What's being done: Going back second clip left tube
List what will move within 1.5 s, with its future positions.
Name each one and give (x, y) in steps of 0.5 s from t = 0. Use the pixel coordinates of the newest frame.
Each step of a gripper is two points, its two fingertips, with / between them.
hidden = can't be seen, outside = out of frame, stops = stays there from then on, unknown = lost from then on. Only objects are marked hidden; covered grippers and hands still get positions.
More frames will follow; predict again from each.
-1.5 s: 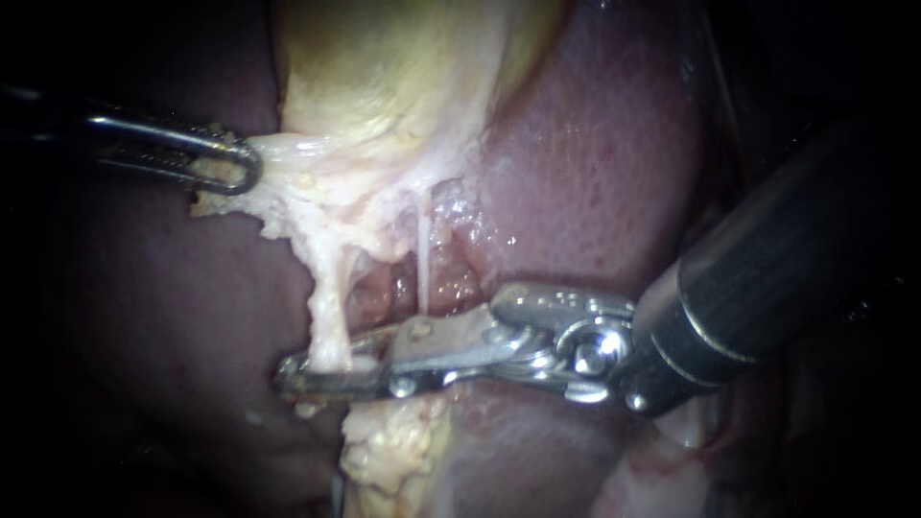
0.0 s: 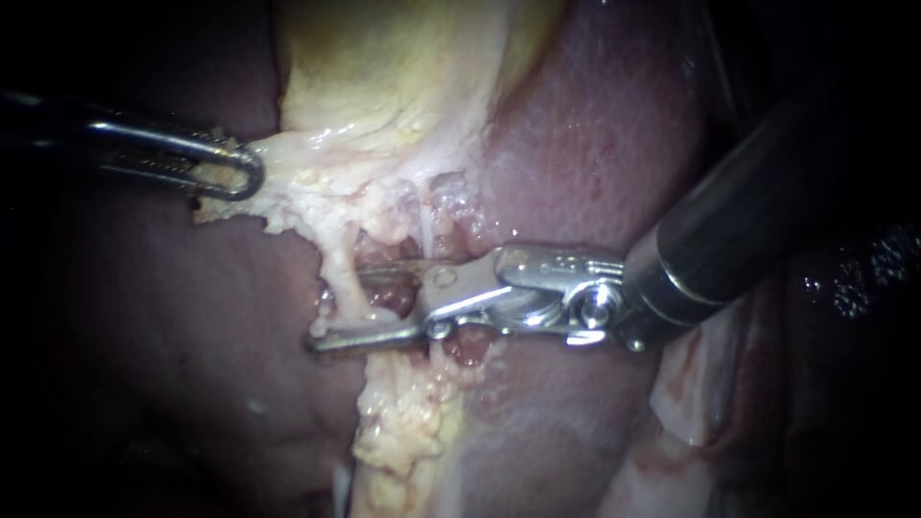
white surgical clip: (360, 329) (361, 340) (361, 340) (381, 345)
yellowish gallbladder: (400, 98) (400, 98) (400, 98) (422, 104)
thick pale tissue tube: (348, 296) (351, 302) (351, 302) (376, 311)
left gripper: (262, 176)/(255, 183) (260, 174)/(253, 181) (260, 174)/(253, 181) (296, 189)/(288, 197)
right gripper: (322, 278)/(309, 345) (407, 283)/(407, 374) (531, 263)/(534, 354) (544, 258)/(547, 351)

